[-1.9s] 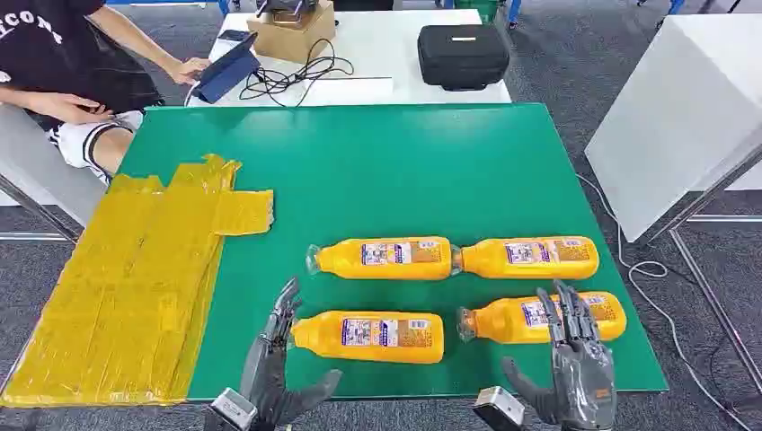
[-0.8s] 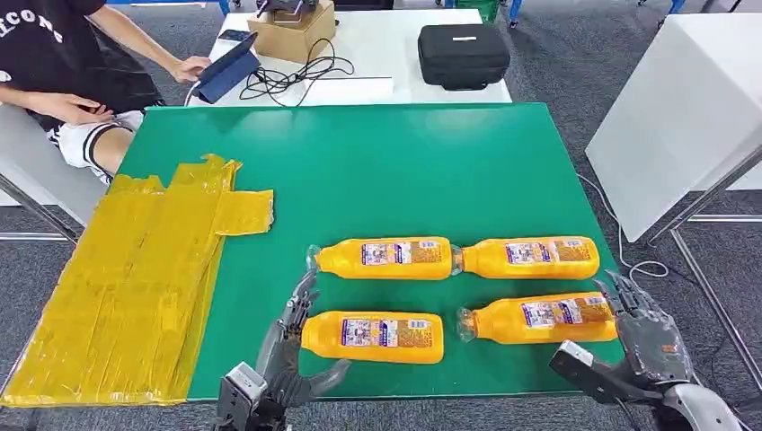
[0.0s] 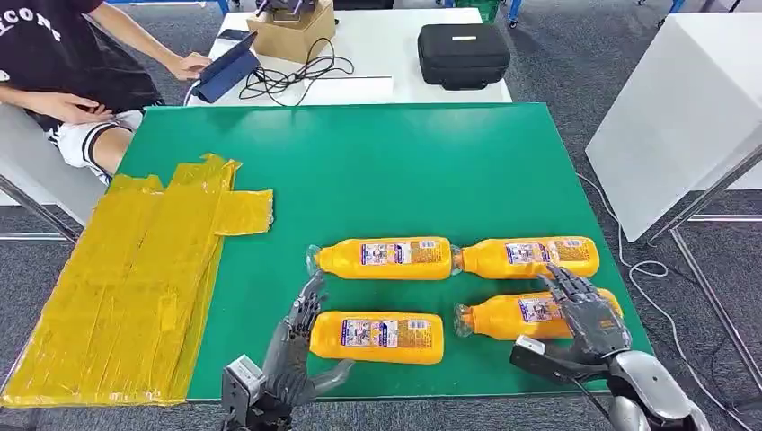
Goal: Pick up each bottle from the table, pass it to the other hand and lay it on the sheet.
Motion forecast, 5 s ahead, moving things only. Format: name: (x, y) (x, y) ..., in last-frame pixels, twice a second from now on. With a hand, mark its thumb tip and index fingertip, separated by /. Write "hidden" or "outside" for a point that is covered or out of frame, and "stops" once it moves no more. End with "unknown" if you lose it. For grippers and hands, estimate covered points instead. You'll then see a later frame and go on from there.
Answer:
orange detergent bottle: (543, 315) (542, 313) (542, 312) (542, 315) (542, 316) (539, 311) (535, 307) (512, 305) (483, 304) (462, 302) (442, 299)
left robot hand: (351, 361)/(321, 273) (355, 362)/(327, 272) (359, 361)/(332, 272) (355, 361)/(330, 273) (357, 359)/(331, 272) (359, 355)/(334, 269) (362, 351)/(336, 267) (358, 351)/(330, 271) (356, 356)/(328, 273) (366, 361)/(341, 265) (375, 366)/(353, 258)
right robot hand: (539, 344)/(541, 276) (537, 340)/(537, 275) (538, 336)/(539, 274) (542, 341)/(546, 281) (541, 342)/(546, 285) (540, 336)/(543, 285) (538, 330)/(540, 285) (517, 331)/(524, 286) (488, 335)/(500, 284) (463, 335)/(479, 277) (438, 335)/(458, 270)
human hand on the left: (101, 105)/(113, 114) (101, 105)/(113, 114) (101, 105)/(113, 115) (101, 105)/(114, 115) (100, 107)/(111, 115) (97, 109)/(108, 120) (95, 112)/(104, 124) (93, 110)/(100, 123) stops
human hand on the right: (198, 75)/(212, 61) (194, 82)/(208, 65) (181, 91)/(196, 77) (123, 104)/(138, 108) (65, 92)/(73, 113) (75, 112)/(82, 134) (84, 132)/(92, 156) stops

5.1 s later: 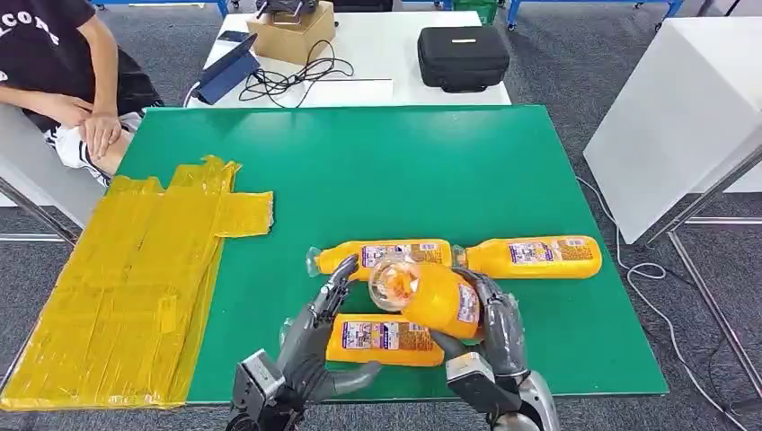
orange detergent bottle: (438, 299) (405, 290) (375, 299) (360, 309) (355, 317) (353, 323) (354, 326) (351, 325) (328, 308) (292, 280) (255, 252)
left robot hand: (377, 367)/(356, 256) (378, 364)/(351, 241) (380, 362)/(351, 235) (380, 359)/(352, 233) (379, 355)/(353, 231) (380, 357)/(364, 247) (381, 360)/(376, 271) (376, 358)/(370, 282) (356, 344)/(354, 274) (326, 323)/(332, 254) (295, 302)/(309, 233)
right robot hand: (433, 335)/(454, 269) (405, 327)/(423, 260) (375, 336)/(388, 266) (364, 344)/(369, 274) (366, 348)/(361, 280) (370, 352)/(358, 283) (374, 355)/(360, 283) (372, 357)/(363, 273) (378, 354)/(384, 266) (388, 347)/(417, 262) (398, 340)/(451, 257)

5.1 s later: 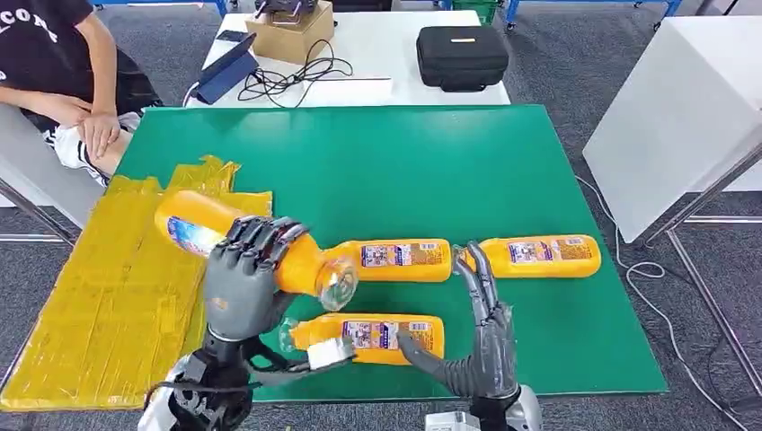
orange detergent bottle: (248, 246) (190, 211) (163, 214) (155, 228) (182, 246) (190, 239) (193, 239) (195, 243) stops
left robot hand: (289, 298)/(305, 229) (241, 236)/(255, 191) (214, 239)/(223, 195) (200, 248)/(211, 204) (218, 261)/(231, 227) (226, 259)/(239, 219) (233, 260)/(247, 219) (240, 262)/(255, 221) (247, 262)/(264, 220) (259, 255)/(278, 212) (277, 264)/(306, 213)
right robot hand: (400, 338)/(457, 256) (396, 343)/(442, 264) (392, 344)/(433, 263) (390, 344)/(429, 263) (388, 343)/(426, 264) (390, 345)/(427, 266) (393, 346)/(430, 268) (395, 347)/(432, 269) (398, 347)/(436, 270) (401, 343)/(440, 268) (402, 346)/(429, 272)

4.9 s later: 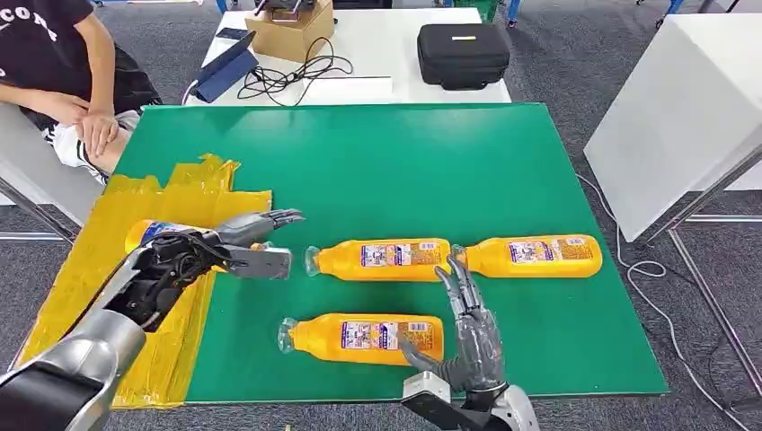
orange detergent bottle: (196, 245) (196, 245) (182, 225) (167, 205) (168, 167) (193, 104) (219, 102) stops
orange detergent bottle: (367, 337) (367, 337) (367, 337) (367, 337) (366, 333) (364, 323) (363, 318) (363, 317) (371, 302) (367, 296) (363, 290)
left robot hand: (272, 258)/(302, 217) (300, 286)/(320, 198) (315, 302)/(327, 211) (329, 319)/(333, 224) (339, 329)/(338, 232) (343, 330)/(342, 233) (345, 331)/(345, 233) (345, 330)/(345, 233) (319, 333)/(314, 237) (317, 327)/(308, 244) (314, 321)/(301, 252)
right robot hand: (402, 343)/(437, 269) (400, 356)/(399, 285) (400, 361)/(395, 290) (399, 366)/(392, 296) (399, 365)/(390, 299) (399, 356)/(390, 298) (399, 352)/(389, 296) (398, 351)/(389, 296) (399, 346)/(407, 288) (392, 343)/(407, 284) (386, 339)/(407, 280)
human hand on the left: (88, 104)/(94, 117) (89, 102)/(96, 119) (94, 104)/(98, 118) (98, 106)/(99, 117) (102, 108)/(102, 117) (104, 111)/(106, 119) (105, 112)/(107, 120) (95, 108)/(101, 120) stops
human hand on the right: (79, 129)/(90, 154) (79, 124)/(90, 151) (96, 139)/(117, 155) (112, 155)/(143, 159) (136, 151)/(167, 149) (169, 118)/(188, 119) (211, 141)/(218, 130) (96, 116)/(107, 127) (88, 157)/(101, 181) (93, 165)/(98, 186) (97, 173)/(96, 192)

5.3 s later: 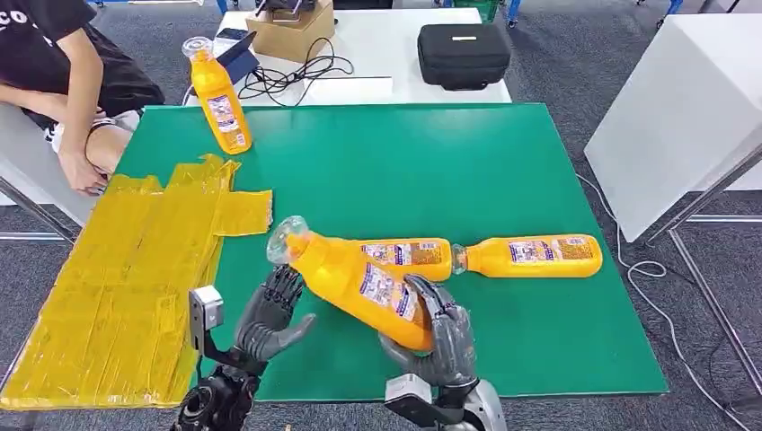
orange detergent bottle: (361, 287) (319, 302) (327, 301) (377, 274) (392, 264) (375, 271) (342, 289) (308, 307) (308, 307) (309, 308) (304, 300)
left robot hand: (313, 318)/(298, 256) (300, 313)/(293, 250) (300, 313)/(293, 250) (303, 309)/(292, 250) (311, 316)/(299, 247) (319, 323)/(307, 244) (320, 320)/(307, 243) (320, 318)/(307, 243) (319, 314)/(312, 259) (319, 313)/(315, 265) (310, 305)/(304, 258)
right robot hand: (382, 337)/(407, 277) (354, 346)/(369, 283) (360, 346)/(376, 283) (393, 321)/(423, 266) (404, 313)/(439, 260) (392, 320)/(422, 265) (367, 336)/(389, 277) (342, 351)/(356, 289) (339, 351)/(353, 288) (340, 357)/(354, 289) (349, 359)/(379, 278)

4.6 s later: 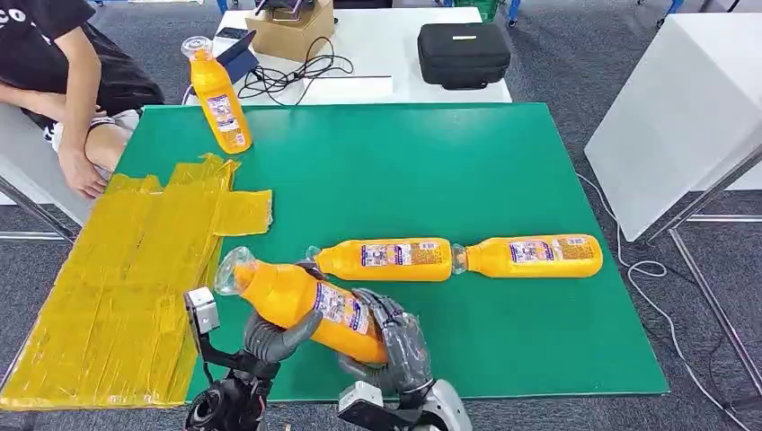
orange detergent bottle: (310, 308) (303, 298) (235, 275) (196, 269) (201, 260) (215, 248) (204, 248) (197, 252) (210, 250) (226, 238) (225, 238)
left robot hand: (319, 313)/(316, 265) (308, 303)/(301, 256) (259, 274)/(235, 237) (211, 303)/(202, 235) (219, 301)/(224, 238) (240, 286)/(258, 241) (230, 279)/(247, 237) (223, 278)/(237, 235) (229, 278)/(241, 233) (238, 271)/(246, 224) (247, 269)/(260, 212)
right robot hand: (341, 358)/(355, 289) (351, 359)/(385, 275) (388, 365)/(424, 281) (413, 379)/(436, 294) (415, 382)/(435, 294) (412, 381)/(434, 291) (410, 380)/(434, 289) stops
human hand on the left: (104, 111)/(99, 119) (102, 109)/(98, 119) (100, 108)/(98, 119) (99, 108)/(98, 119) (98, 108)/(99, 118) (98, 108)/(100, 117) (98, 108)/(101, 116) (98, 108)/(101, 116) (95, 108)/(100, 116) (89, 108)/(96, 116) (83, 108)/(90, 119)
human hand on the right: (102, 180)/(96, 198) (102, 180)/(96, 198) (102, 180)/(96, 198) (102, 180)/(96, 198) (101, 180)/(95, 198) (100, 181)/(94, 199) (100, 181)/(94, 199) (100, 181)/(94, 199) (97, 181)/(90, 199) (90, 180)/(79, 198) (85, 168)/(61, 191)

